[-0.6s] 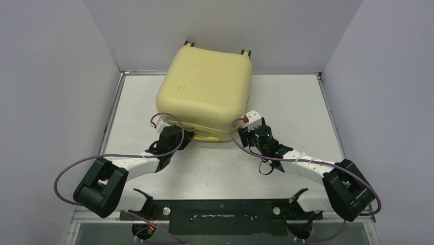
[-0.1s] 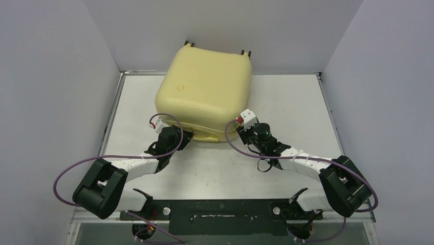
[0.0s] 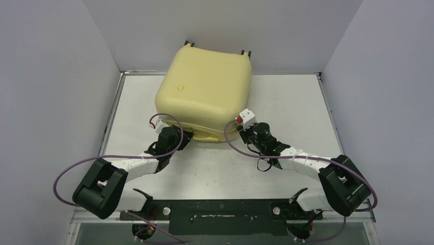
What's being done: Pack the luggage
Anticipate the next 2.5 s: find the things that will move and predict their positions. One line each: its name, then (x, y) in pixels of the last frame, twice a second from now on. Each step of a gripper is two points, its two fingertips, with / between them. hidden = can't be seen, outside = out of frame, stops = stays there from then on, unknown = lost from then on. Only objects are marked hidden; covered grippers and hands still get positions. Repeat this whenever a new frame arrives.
robot's right gripper: (240, 129)/(245, 126) (239, 130)/(239, 130) (238, 135)/(238, 135) (223, 143)/(224, 143) (199, 139)/(199, 139) (187, 140)/(196, 132)

